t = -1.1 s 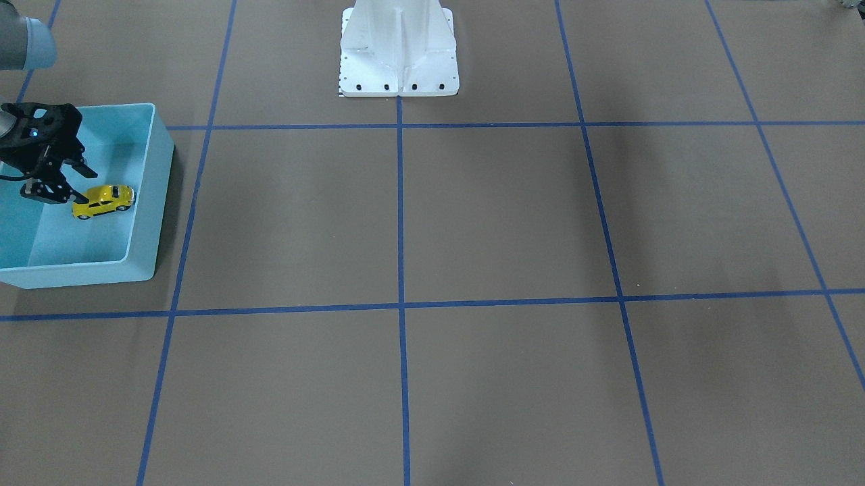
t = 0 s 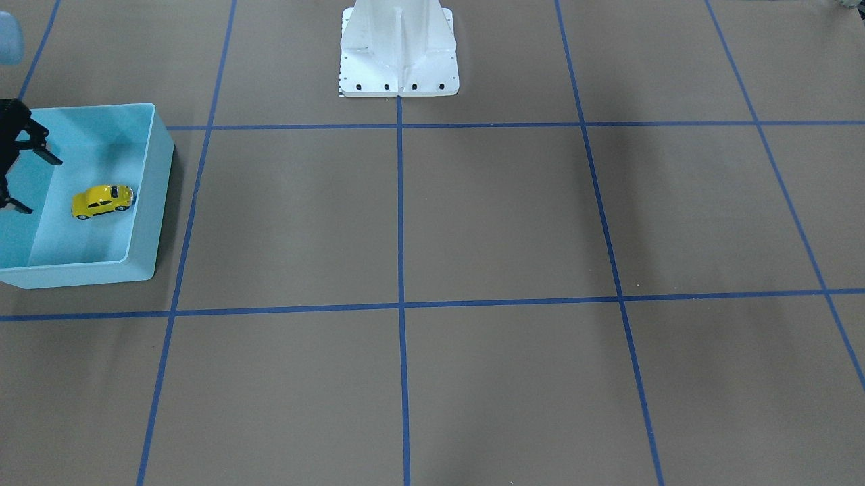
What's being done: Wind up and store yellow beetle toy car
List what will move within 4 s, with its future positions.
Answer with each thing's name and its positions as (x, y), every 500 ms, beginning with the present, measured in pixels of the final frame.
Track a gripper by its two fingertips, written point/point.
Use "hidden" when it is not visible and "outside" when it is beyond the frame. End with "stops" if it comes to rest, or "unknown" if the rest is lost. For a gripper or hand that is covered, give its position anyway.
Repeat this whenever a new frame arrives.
robot's right gripper: (39, 170)/(5, 214) outside outside outside outside outside stops

